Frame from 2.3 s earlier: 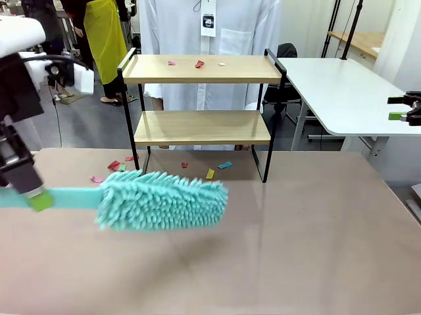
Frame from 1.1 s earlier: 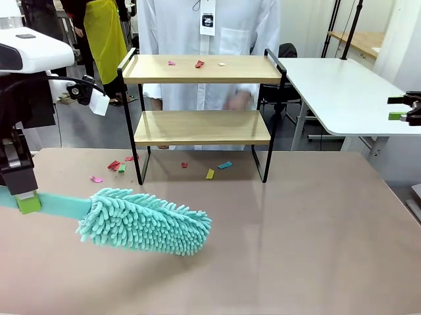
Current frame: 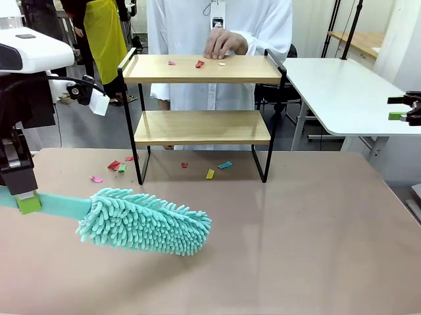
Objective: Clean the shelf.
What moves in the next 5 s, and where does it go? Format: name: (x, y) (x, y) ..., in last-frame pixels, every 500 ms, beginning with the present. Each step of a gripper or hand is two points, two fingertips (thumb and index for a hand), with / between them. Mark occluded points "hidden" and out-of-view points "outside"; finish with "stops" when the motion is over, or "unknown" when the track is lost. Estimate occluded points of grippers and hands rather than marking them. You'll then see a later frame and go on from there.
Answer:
teal microfiber duster: (113, 219) (113, 219) (130, 210) (211, 151) (298, 48) (283, 49) (268, 49) (272, 59) (255, 64) (186, 63) (130, 64)
curled red paper scrap: (199, 64) (199, 64) (199, 64) (199, 64) (199, 64) (199, 64) (199, 64) (199, 64) (199, 64) (160, 65) (139, 115)
hand on the right: (212, 53)/(207, 58) (212, 53)/(208, 58) (212, 53)/(208, 58) (212, 53)/(207, 58) outside outside (236, 142)/(237, 150) stops
robot's left gripper: (31, 209)/(30, 205) (31, 209)/(30, 205) (44, 208)/(43, 204) (143, 152)/(141, 152) (260, 65)/(253, 67) (271, 35)/(264, 36) (281, 58)/(274, 60) (286, 74)/(280, 76) (273, 78)/(267, 79) (193, 77)/(188, 78) (115, 80)/(108, 80)

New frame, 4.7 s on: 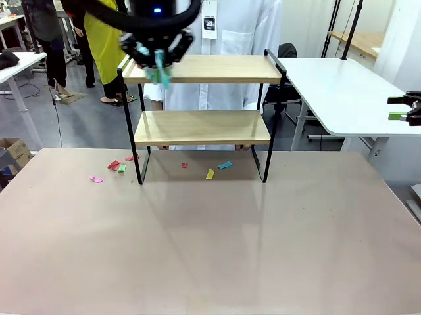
teal microfiber duster: (155, 62) (122, 64) (126, 61) (161, 46) (189, 51) (172, 111) (142, 157) (122, 175) (105, 190) stops
two-tier wooden shelf with black frame: (202, 110) (192, 111) stops
curled red paper scrap: (140, 66) (138, 131) (138, 131) (138, 131) (138, 131) hidden hidden hidden (138, 131) stops
hand on the right: (236, 142)/(237, 150) (236, 142)/(237, 150) (236, 142)/(237, 150) (236, 142)/(237, 150) (236, 142)/(238, 150) outside outside outside (232, 143)/(233, 150) (214, 144)/(212, 152) (196, 146)/(192, 154)
robot's left gripper: (159, 80)/(153, 80) (117, 80)/(111, 80) (125, 75)/(119, 76) (146, 52)/(140, 53) (149, 54)/(146, 56) (109, 112)/(107, 112) (53, 150)/(52, 148) (27, 168)/(27, 166) stops

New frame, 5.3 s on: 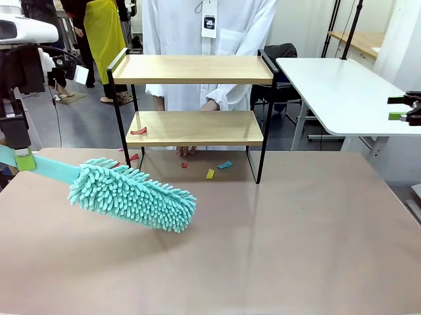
teal microfiber duster: (105, 190) (105, 190) (113, 191) (125, 193) (167, 182) (205, 183) (219, 175) (232, 171) (240, 173) (238, 176) (240, 180)
robot's left gripper: (28, 169)/(28, 167) (28, 169)/(28, 167) (28, 169)/(28, 167) (40, 174)/(39, 172) (119, 181)/(115, 180) (180, 192)/(176, 193) (189, 189)/(183, 189) (223, 189)/(218, 190) (239, 195)/(234, 196) (239, 203)/(234, 204) (244, 210)/(239, 211)

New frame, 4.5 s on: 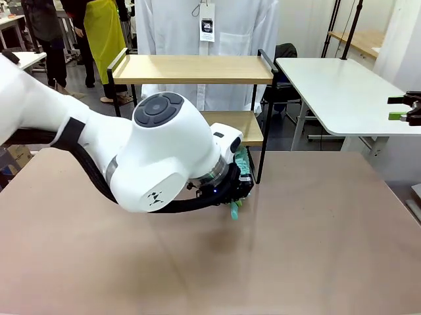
teal microfiber duster: (238, 176) (240, 180) (224, 181) (177, 179) (133, 169) (138, 168) (156, 166) (184, 166) (182, 186) (159, 191) (132, 191)
robot's left gripper: (239, 203)/(234, 204) (244, 210)/(239, 211) (227, 211)/(223, 212) (177, 211)/(172, 212) (124, 195)/(119, 195) (129, 195)/(124, 195) (146, 183)/(141, 183) (161, 181)/(157, 181) (136, 200)/(134, 199) (75, 190)/(75, 187) (51, 175)/(52, 171)

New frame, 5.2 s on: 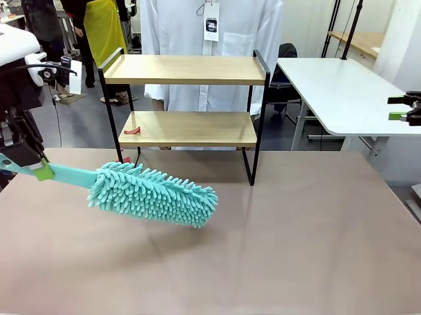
teal microfiber duster: (122, 191) (121, 192) (120, 194) (162, 188) (198, 169) (205, 159) stops
robot's left gripper: (47, 177)/(48, 173) (45, 178)/(46, 174) (41, 177)/(42, 174) (71, 182)/(73, 178) (118, 171)/(119, 167) stops
robot's right gripper: (388, 102)/(390, 115) (388, 102)/(390, 115) (385, 99)/(389, 113) (345, 88)/(363, 101) (320, 121)/(338, 132) (320, 123)/(338, 134) (315, 145)/(331, 162) (309, 147)/(323, 164) (284, 143)/(297, 160) (260, 153)/(273, 171) (256, 155)/(265, 169)

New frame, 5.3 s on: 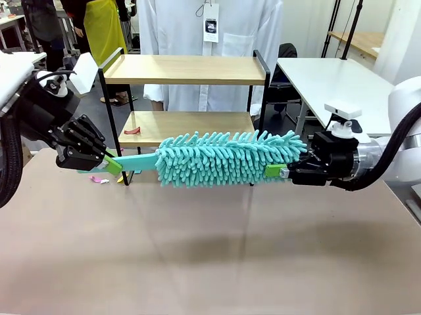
teal microfiber duster: (202, 161) (202, 162) (203, 162) (203, 162) (203, 162) (204, 159) (215, 125) (261, 44) (354, 15) (391, 26) (389, 57)
robot's left gripper: (118, 170)/(119, 166) (119, 171)/(119, 167) (117, 175)/(120, 162) (109, 172)/(114, 149) (61, 136)/(74, 115) (23, 126)/(38, 107) (20, 130)/(35, 111) stops
robot's right gripper: (256, 160)/(259, 164) (257, 160)/(260, 165) (258, 160)/(260, 164) (258, 161)/(260, 164) (258, 161)/(260, 165) (258, 161)/(260, 165) (268, 131)/(270, 135) (320, 31)/(320, 34) outside outside (411, 90)/(406, 90)

